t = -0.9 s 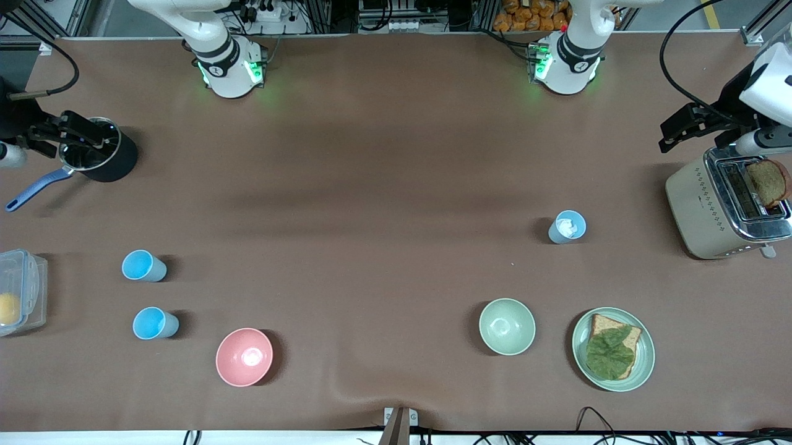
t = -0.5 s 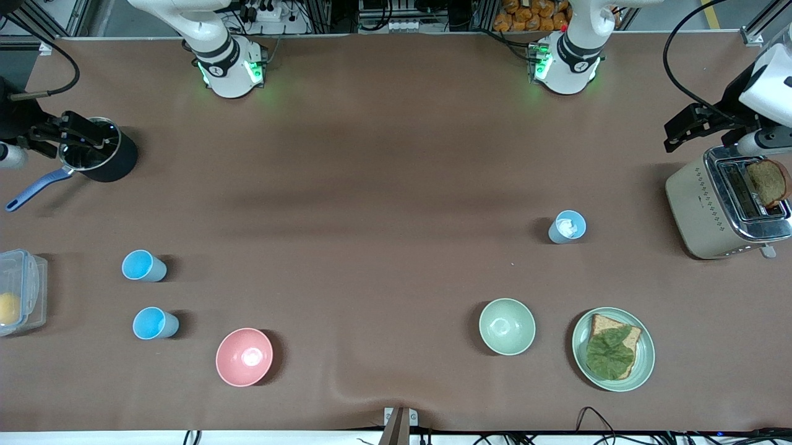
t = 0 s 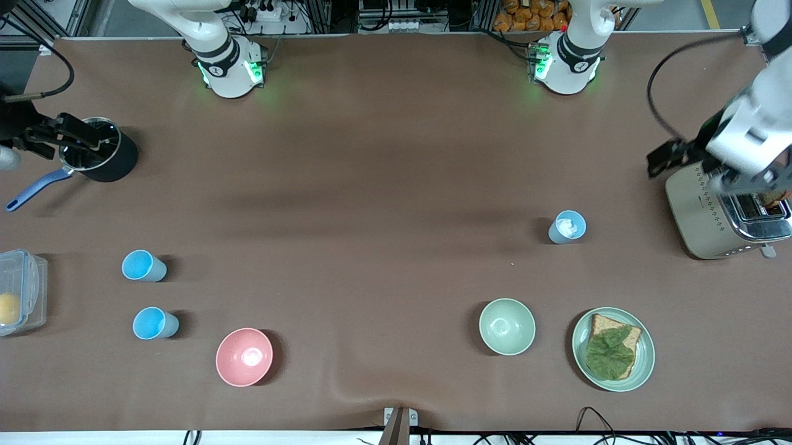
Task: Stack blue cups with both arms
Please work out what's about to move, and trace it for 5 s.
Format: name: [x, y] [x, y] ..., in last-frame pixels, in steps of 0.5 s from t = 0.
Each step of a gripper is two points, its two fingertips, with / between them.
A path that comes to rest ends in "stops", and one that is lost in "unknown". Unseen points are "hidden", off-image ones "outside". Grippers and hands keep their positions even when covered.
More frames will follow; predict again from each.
blue cup with white contents: [567, 227] [567, 227] [567, 227] [567, 227] [540, 237] [454, 230] [383, 226] [374, 225] stops
empty blue cup: [144, 266] [144, 266] [144, 266] [144, 266] [144, 266] [144, 266] [144, 266] [150, 266] [168, 265] [239, 260] [332, 237]
robot's left gripper: [652, 174]/[701, 169] [602, 218]/[640, 215] [575, 231]/[607, 229] [571, 235]/[586, 234] [549, 239]/[551, 239] [449, 230]/[450, 229] [393, 226]/[394, 226] [380, 226]/[394, 225] [379, 221]/[415, 215] [498, 231]/[541, 219] [603, 232]/[648, 221]
robot's right gripper: [57, 155]/[105, 155] [48, 187]/[88, 192] [54, 237]/[91, 244] [76, 257]/[111, 264] [98, 259]/[130, 265] [106, 255]/[137, 261] [110, 260]/[138, 265] [133, 264]/[135, 264] [137, 262]/[138, 263] [225, 257]/[226, 258] [326, 234]/[326, 234]

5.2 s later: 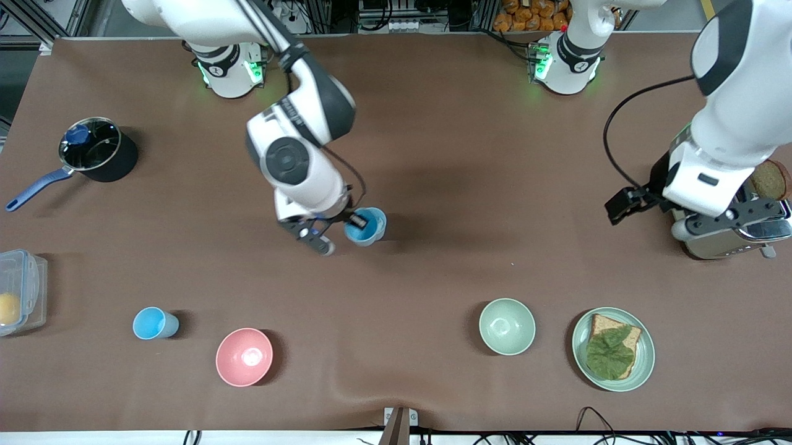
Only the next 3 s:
empty blue cup: [365, 226] [370, 217] [373, 205] [375, 212] [368, 222] stops
robot's left gripper: [614, 220]/[660, 208] [638, 208]/[686, 196] [661, 194]/[710, 184] [656, 193]/[704, 183] [655, 192]/[704, 181] [658, 187]/[708, 179] [656, 182]/[706, 175]
robot's right gripper: [350, 220]/[351, 220] [356, 211]/[356, 212] [361, 195]/[362, 195] [365, 202]/[366, 203] [357, 201]/[369, 210] [259, 220]/[293, 235] [146, 215]/[187, 217]

